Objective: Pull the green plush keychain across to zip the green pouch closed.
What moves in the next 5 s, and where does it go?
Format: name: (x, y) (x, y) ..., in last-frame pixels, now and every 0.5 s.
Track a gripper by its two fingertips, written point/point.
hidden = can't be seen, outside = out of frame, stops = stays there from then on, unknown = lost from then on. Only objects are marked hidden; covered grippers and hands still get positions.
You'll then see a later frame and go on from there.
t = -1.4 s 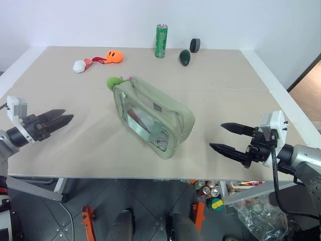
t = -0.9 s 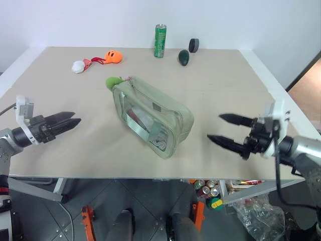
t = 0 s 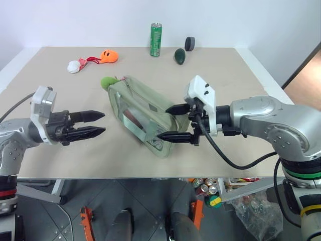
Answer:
green zippered pouch: (149, 115) (149, 111) (150, 106) (149, 102) (149, 104) (149, 107) stops
green plush keychain: (110, 83) (106, 88) (101, 93) (100, 94) (102, 91) (104, 88) stops
left gripper: (105, 115)/(106, 129) (106, 113)/(107, 127) (106, 112)/(107, 125) (104, 109)/(106, 122) (102, 106)/(103, 118) (99, 103)/(101, 115) (100, 102)/(101, 114) (101, 101)/(102, 113) (97, 89)/(100, 100) (90, 89)/(98, 93) (97, 91)/(103, 93)
right gripper: (165, 111)/(156, 136) (172, 103)/(165, 120) (179, 94)/(173, 104) (183, 87)/(180, 95) (194, 87)/(191, 104) (205, 87)/(202, 112) (198, 93)/(194, 119) (190, 104)/(185, 118) (189, 108)/(184, 113) stops

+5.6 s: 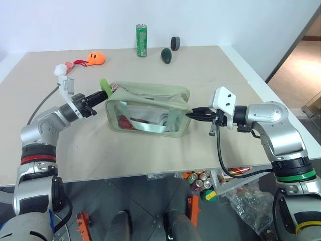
green zippered pouch: (148, 108) (148, 109) (148, 109) (147, 109) (147, 109) (147, 109) (147, 109) (147, 109) (145, 110) (146, 112) (150, 115)
green plush keychain: (106, 88) (109, 81) (124, 76) (134, 77) hidden hidden hidden hidden hidden hidden hidden
left gripper: (106, 92)/(109, 94) (107, 80)/(110, 82) (120, 72)/(122, 75) (118, 73)/(125, 79) (114, 75)/(125, 85) (108, 73)/(119, 83) (104, 93)/(112, 106) (111, 98)/(120, 106) (112, 104)/(115, 106) (112, 108)/(115, 110) (116, 116)/(118, 118)
right gripper: (189, 110)/(186, 114) (189, 110)/(185, 114) (189, 110)/(185, 114) (189, 110)/(185, 114) (188, 109)/(185, 114) (188, 109)/(185, 114) (188, 109)/(185, 114) (188, 109)/(184, 114) (188, 109)/(184, 114) (188, 108)/(182, 122) (214, 80)/(203, 103)

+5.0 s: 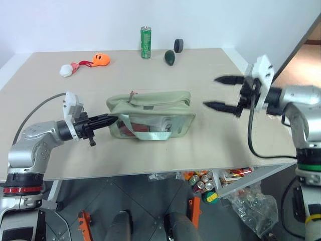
green zippered pouch: (150, 115) (152, 117) (152, 119) (152, 122) (152, 123) (152, 121) (152, 120) (154, 113) (155, 110) (156, 112) (155, 113)
green plush keychain: hidden hidden (147, 105) (146, 109) (143, 113) (145, 105) (145, 102) (148, 81) (174, 62) (209, 83) (211, 100)
left gripper: (116, 116)/(118, 118) (118, 118)/(121, 120) (119, 120)/(122, 122) (119, 119)/(122, 121) (119, 119)/(122, 121) (119, 118)/(122, 120) (119, 118)/(122, 119) (121, 114)/(123, 115) (123, 113)/(126, 115) (123, 116)/(126, 117) (123, 117)/(125, 119)
right gripper: (214, 80)/(203, 103) (187, 73)/(180, 97) (166, 78)/(164, 102) (152, 86)/(152, 112) (139, 92)/(143, 117) (135, 95)/(138, 107) (139, 100)/(140, 102) (146, 77)/(147, 80) (177, 58)/(177, 62) (210, 80)/(210, 83) (210, 100)/(211, 103)

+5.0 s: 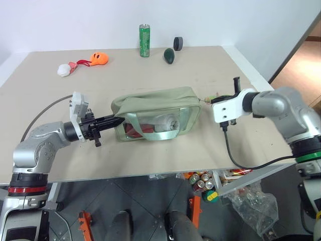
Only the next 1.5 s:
green plush keychain: (211, 100) (199, 118) (195, 121) (192, 124)
left gripper: (123, 117)/(125, 119) (121, 116)/(124, 118) (104, 111)/(109, 115) (87, 106)/(93, 111)
right gripper: (210, 100)/(211, 103) (194, 120)/(194, 123) (214, 113)/(209, 122) (234, 107)/(224, 122)

